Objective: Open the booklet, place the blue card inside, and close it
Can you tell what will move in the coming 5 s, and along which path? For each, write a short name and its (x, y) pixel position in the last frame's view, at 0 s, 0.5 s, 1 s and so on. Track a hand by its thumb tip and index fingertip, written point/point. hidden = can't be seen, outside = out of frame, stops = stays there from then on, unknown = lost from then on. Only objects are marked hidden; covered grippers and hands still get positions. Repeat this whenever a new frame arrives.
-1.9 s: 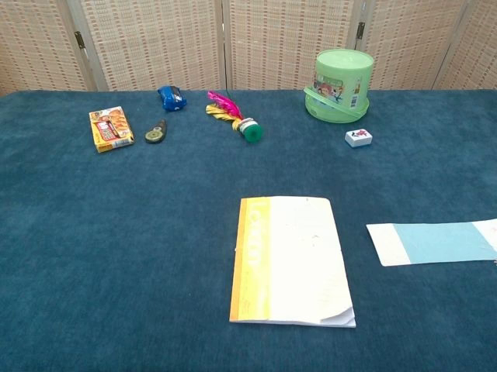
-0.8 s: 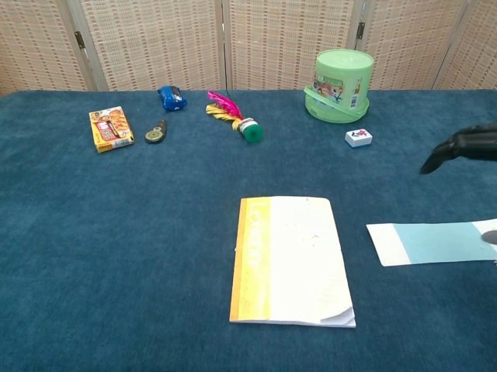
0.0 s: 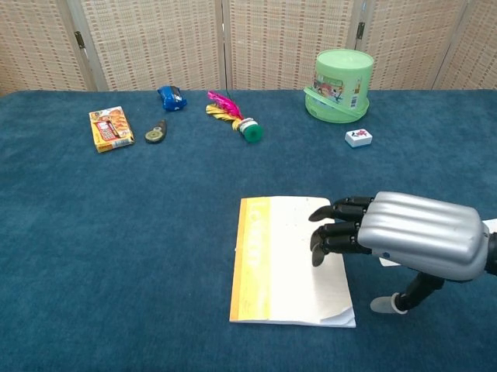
white and yellow booklet: (290, 260) (289, 260) (280, 257) (271, 253) (265, 249) (257, 243) (271, 235) (310, 241) (306, 247) (276, 247) (265, 246)
right robot hand: (372, 305)/(316, 264) (352, 299)/(299, 266) (340, 295)/(292, 270) (326, 293)/(289, 276) (315, 284)/(294, 278) (300, 267)/(297, 263) (319, 235)/(317, 232) (346, 216)/(342, 214) (260, 228)/(257, 227) (182, 240)/(180, 239) (214, 211)/(154, 159)

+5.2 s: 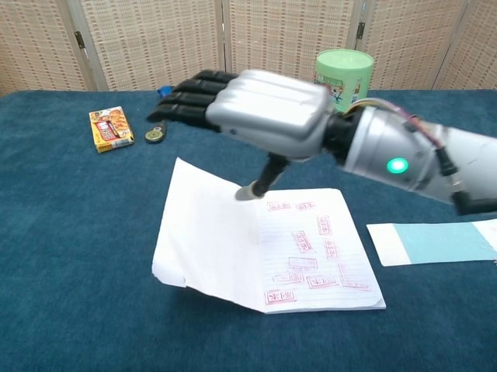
blue card with white ends and tassel: (440, 243) (440, 243) (440, 243) (440, 243) (440, 243) (443, 241) (425, 179) (368, 125) (317, 169) (306, 215) (299, 247)
right robot hand: (237, 195)/(148, 119) (396, 191)/(333, 121) (471, 235)/(416, 178) (470, 265)/(421, 215) (465, 267)/(420, 223) (463, 265)/(421, 225) (439, 203)/(404, 167) (386, 146)/(349, 113) (341, 178)/(294, 158) (330, 212)/(278, 205) (323, 235)/(270, 241)

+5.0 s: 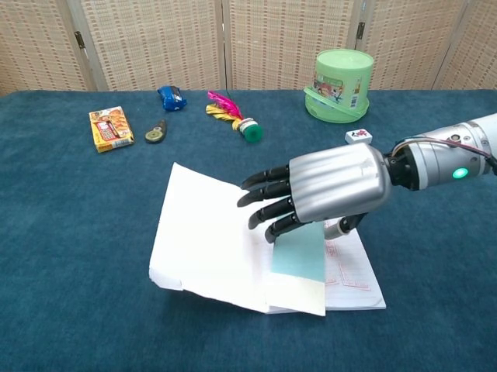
blue card with white ends and tassel: (299, 247) (278, 250) (278, 250) (278, 250) (278, 250) (278, 250) (278, 250) (284, 248) stops
right robot hand: (323, 235)/(270, 241) (310, 231)/(237, 238) (309, 202)/(238, 194) (307, 215)/(252, 217) (304, 250)/(256, 264) (301, 271)/(260, 290) (294, 275)/(252, 292) (301, 276)/(260, 293) (311, 250)/(270, 267) (361, 185)/(313, 182) (452, 176)/(385, 113)

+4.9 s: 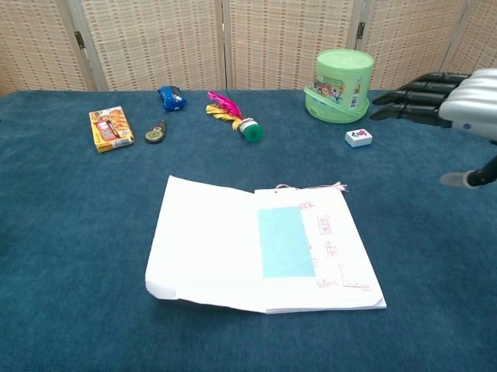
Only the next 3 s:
white and yellow booklet: (261, 249) (261, 249) (261, 249) (289, 243) (314, 242) (316, 244) (315, 249)
right robot hand: (441, 180)/(371, 117) (495, 159)/(442, 96) (495, 147)/(474, 84) outside outside outside outside
left robot hand: outside (82, 226)/(134, 153) (156, 237)/(199, 166) (220, 201)/(251, 116) (304, 212)/(327, 119) (346, 202)/(370, 105) (322, 202)/(346, 109)

